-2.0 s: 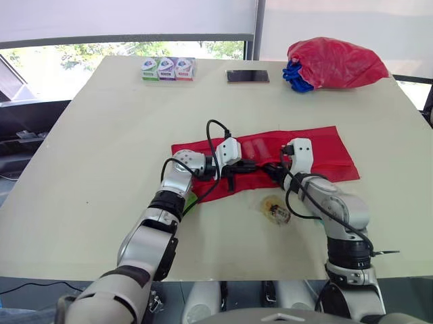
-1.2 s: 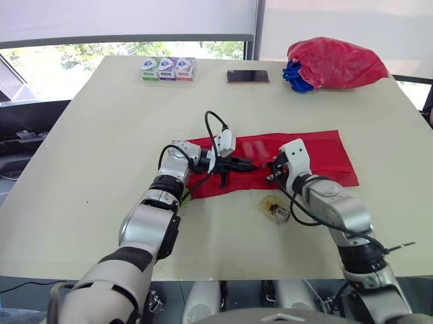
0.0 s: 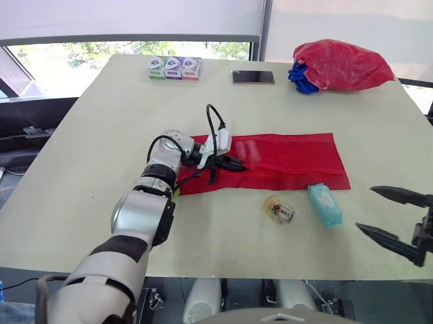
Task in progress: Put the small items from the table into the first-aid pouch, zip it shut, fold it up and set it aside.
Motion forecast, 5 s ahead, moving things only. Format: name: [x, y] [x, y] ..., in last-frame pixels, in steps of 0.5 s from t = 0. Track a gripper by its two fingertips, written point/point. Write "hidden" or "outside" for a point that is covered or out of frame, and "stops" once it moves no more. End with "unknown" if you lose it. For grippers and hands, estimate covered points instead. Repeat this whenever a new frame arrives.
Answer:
red first-aid pouch: [258, 163] [258, 163] [262, 163] [264, 163] [269, 165] [270, 166] [265, 167] [258, 168] stops
wrapped tape roll: [279, 210] [279, 210] [281, 210] [279, 208] [281, 181] [285, 176] [282, 176] [278, 177] [274, 177] [274, 171] [270, 163]
green ring zipper pull: [164, 195] [164, 194] [167, 194] [169, 195] [174, 199] [176, 201] [179, 210] [181, 220] [183, 229] stops
left gripper: [247, 169]/[246, 167] [248, 168]/[247, 166] [252, 167]/[251, 165] [254, 169]/[253, 167] [259, 172]/[258, 170] [262, 173]/[261, 171] [263, 175]/[263, 172] [264, 176]/[264, 174] [265, 177]/[265, 175] stops
right gripper: [355, 223]/[369, 188] [371, 226]/[384, 189] [290, 225]/[301, 196] [282, 219]/[289, 206] [281, 191]/[290, 184] [281, 184]/[290, 178] [277, 183]/[286, 177] [272, 183]/[282, 178] [269, 182]/[279, 177] [271, 175]/[279, 171] [271, 169]/[281, 163]

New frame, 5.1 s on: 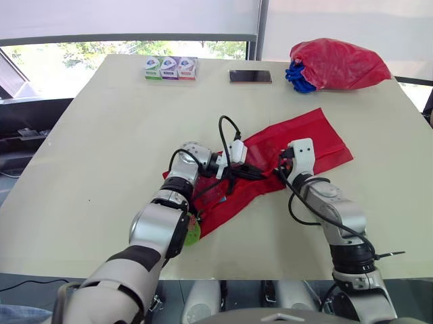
red first-aid pouch: [256, 169] [257, 166] [249, 163] [244, 161] [243, 162] [243, 162] [242, 162] [243, 164] [245, 166] [248, 169] [251, 172]
wrapped tape roll: [269, 161] [265, 157] [254, 157] [250, 157] [250, 157] hidden hidden hidden hidden hidden hidden
teal packet: hidden [325, 209] [327, 209] [328, 211] [329, 211] [329, 210] [329, 210] [330, 213] [328, 212] [323, 204] [319, 188]
green ring zipper pull: [185, 229] [180, 223] [164, 207] [158, 198] hidden [159, 197] [158, 197] [157, 196] [157, 196] [159, 196] [161, 196]
left gripper: [268, 178]/[267, 176] [260, 175]/[259, 173] [237, 173]/[236, 167] [245, 168]/[249, 147] [279, 169]/[278, 140] [301, 175]/[297, 154] [301, 169]/[300, 166] [303, 171]/[303, 169] [307, 174]/[306, 172] [312, 178]/[311, 175] [317, 183]/[317, 180]
right gripper: [271, 168]/[281, 161] [279, 186]/[300, 169] [327, 198]/[347, 173] [365, 207]/[388, 176] [368, 207]/[394, 175] [371, 211]/[402, 182] [375, 215]/[408, 189] [340, 221]/[366, 205] [319, 220]/[338, 212] [317, 208]/[333, 204] [316, 196]/[328, 193]

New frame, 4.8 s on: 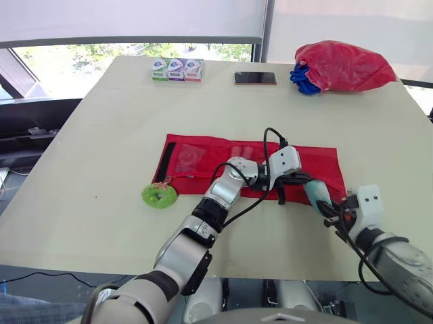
red first-aid pouch: [249, 171] [255, 174] [256, 174] [255, 175] [256, 176] [277, 179] [309, 183] [317, 184] [325, 185] [331, 185] [332, 185]
wrapped tape roll: hidden hidden hidden hidden hidden [284, 171] [316, 177] [326, 177] [335, 178] [341, 179] [342, 179]
teal packet: [320, 198] [319, 172] [319, 174] [318, 174] [317, 174] [338, 176] [371, 178] [380, 180] [389, 182] [394, 183] [395, 182]
green ring zipper pull: [160, 196] [162, 197] [164, 198] [163, 199] [163, 199] [180, 201] [208, 205] [217, 206] [227, 207] [233, 207] [236, 207]
left gripper: [315, 180]/[315, 178] [321, 186]/[319, 184] [322, 184]/[321, 181] [317, 189]/[314, 168] [283, 190]/[283, 157] [231, 189]/[236, 154] [224, 191]/[229, 159] [231, 185]/[232, 167] [237, 180]/[235, 175] [242, 177]/[239, 179] [246, 177]/[244, 179]
right gripper: [316, 201]/[330, 198] [317, 189]/[325, 185] [306, 196]/[323, 190] [324, 204]/[347, 199] [333, 206]/[355, 204] [356, 205]/[365, 202] [384, 207]/[390, 199] [364, 204]/[376, 186] [344, 201]/[362, 172] [329, 200]/[350, 164] [320, 201]/[340, 165]

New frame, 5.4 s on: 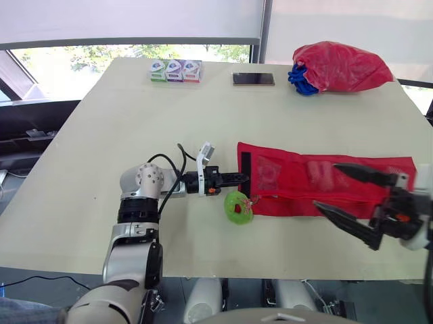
red first-aid pouch: [334, 184] [337, 183] [339, 183] [338, 183] [339, 183] [339, 183] [333, 180] [323, 176] [304, 173] [284, 169] [273, 166]
wrapped tape roll: [342, 180] hidden [346, 179] [346, 179] [346, 179] [346, 179] hidden [328, 168] [314, 167] [294, 164] [281, 161]
teal packet: [396, 182] [398, 182] [400, 182] [399, 182] [400, 182] [400, 182] [393, 179] [383, 174] [367, 170] [347, 166] [334, 164]
green ring zipper pull: [238, 207] [243, 205] [244, 204] [244, 205] [244, 204] [247, 200] [269, 186] [303, 177] [353, 180] [395, 184] [396, 186]
left gripper: [249, 177]/[248, 179] [253, 174]/[252, 176] [254, 172]/[253, 174] [254, 173]/[252, 175] [254, 172]/[253, 174] [254, 171]/[253, 173] [247, 171]/[246, 173] [237, 169]/[236, 171] [220, 169]/[219, 171] [201, 168]/[200, 170] [190, 164]/[189, 166]
right gripper: [313, 202]/[332, 165] [255, 210]/[269, 179] [234, 211]/[243, 186] [237, 209]/[242, 191] [238, 213]/[241, 198] [242, 211]/[244, 201] [266, 190]/[269, 187] [303, 177]/[306, 175] [355, 178]/[358, 176] [398, 183]/[401, 181] [405, 183]/[417, 186]

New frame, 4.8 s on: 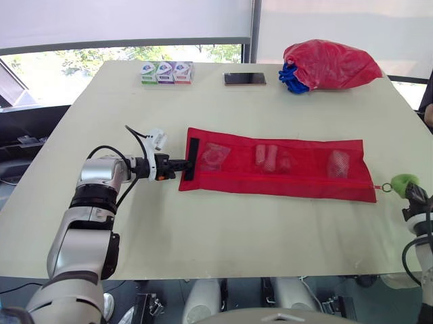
red first-aid pouch: [277, 167] [268, 165] [273, 166] [276, 167] [274, 166] [271, 165] [270, 167] [272, 172] [264, 175] stops
wrapped tape roll: [285, 162] [276, 160] [281, 161] [284, 161] [283, 161] [280, 160] [286, 164] [299, 170] hidden hidden hidden
teal packet: [338, 165] [329, 162] [334, 163] [337, 165] [335, 163] [332, 161] hidden hidden hidden hidden hidden
green ring zipper pull: [405, 186] [384, 187] [388, 191] [392, 194] [388, 191] [382, 187] [365, 171] [340, 147] [291, 164] [279, 169] [277, 168]
left gripper: [193, 164]/[191, 166] [185, 164]/[184, 166] [196, 162]/[190, 151] [222, 163]/[218, 136] [238, 167]/[237, 135] [244, 172]/[245, 138] [245, 169]/[246, 135] [244, 161]/[243, 129] [243, 157]/[241, 126] [238, 158]/[232, 138] [231, 160]/[220, 152]
right gripper: [407, 184]/[411, 182] [403, 182]/[425, 192] [369, 187]/[383, 195] [356, 186]/[362, 198] [357, 182]/[363, 194] [358, 178]/[361, 183] [347, 172]/[350, 173] [330, 165]/[332, 164] [290, 189]/[291, 181] [283, 191]/[288, 174] [287, 186]/[296, 161]

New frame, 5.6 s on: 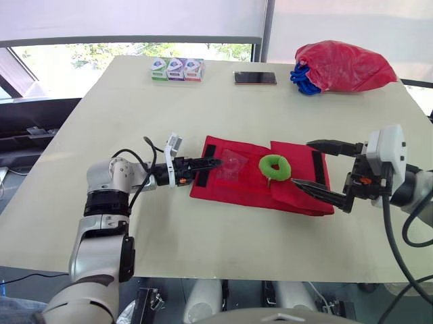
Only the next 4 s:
red first-aid pouch: [262, 176] [258, 177] [239, 178] [247, 171] [262, 170] [274, 173] [282, 176] [290, 180] [291, 179]
green ring zipper pull: [275, 167] [271, 169] [252, 173] [254, 177] [260, 179] hidden hidden hidden hidden
left gripper: [223, 162]/[206, 169] [206, 173]/[204, 175] [189, 168]/[188, 170] [219, 153]/[218, 155] [255, 144]/[253, 146] [280, 150]/[278, 152] [297, 163]/[295, 165] [314, 176]/[312, 178] [315, 180]/[309, 172]
right gripper: [291, 180]/[306, 144] [290, 181]/[304, 144] [276, 169]/[281, 156] [261, 178]/[262, 175] [261, 178]/[262, 176] [284, 179]/[285, 177] [320, 182]/[321, 179] [356, 184]/[357, 181] [360, 185]/[361, 182]

